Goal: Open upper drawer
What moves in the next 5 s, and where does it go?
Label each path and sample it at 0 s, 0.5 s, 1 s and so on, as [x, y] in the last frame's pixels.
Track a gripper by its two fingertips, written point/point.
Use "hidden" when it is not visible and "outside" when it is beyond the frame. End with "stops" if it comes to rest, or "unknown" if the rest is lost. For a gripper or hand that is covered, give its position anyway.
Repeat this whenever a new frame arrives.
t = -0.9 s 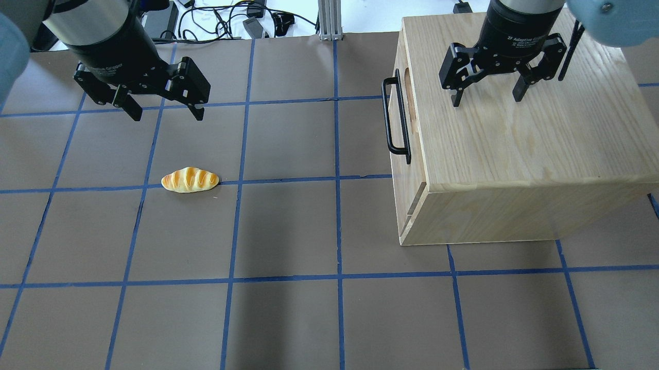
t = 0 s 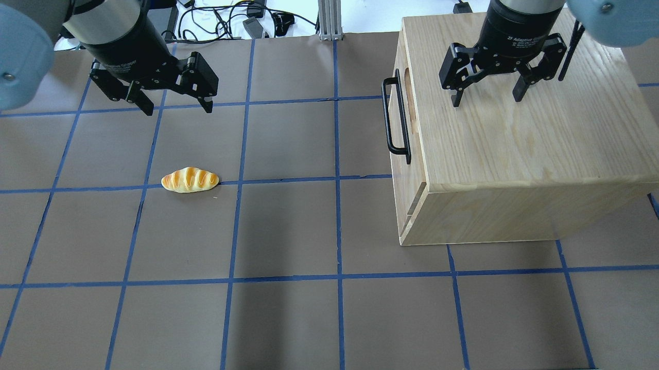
wooden upper drawer with black handle: [505, 118] [505, 118] [505, 118] [505, 118] [505, 118] [505, 118] [505, 118] [502, 118] [494, 118] [455, 120] [434, 121]
robot's left gripper: [154, 112]/[208, 110] [180, 104]/[230, 94] [254, 100]/[296, 84] [328, 108]/[369, 88] [350, 117]/[391, 97] [358, 126]/[399, 108] [350, 126]/[391, 110] [347, 130]/[388, 116] [334, 130]/[375, 118] [305, 126]/[345, 113] [282, 123]/[322, 109]

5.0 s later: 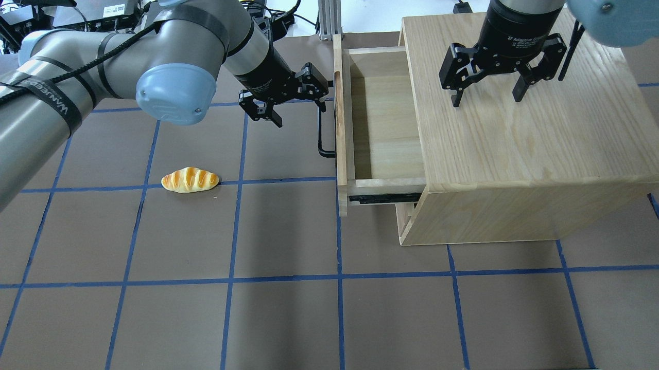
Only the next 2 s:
wooden upper drawer with black handle: [433, 121] [411, 121] [393, 122] stops
robot's left gripper: [281, 123]/[321, 109] [252, 123]/[290, 108] [229, 122]/[269, 105] [160, 120]/[211, 112] [120, 114]/[179, 111]

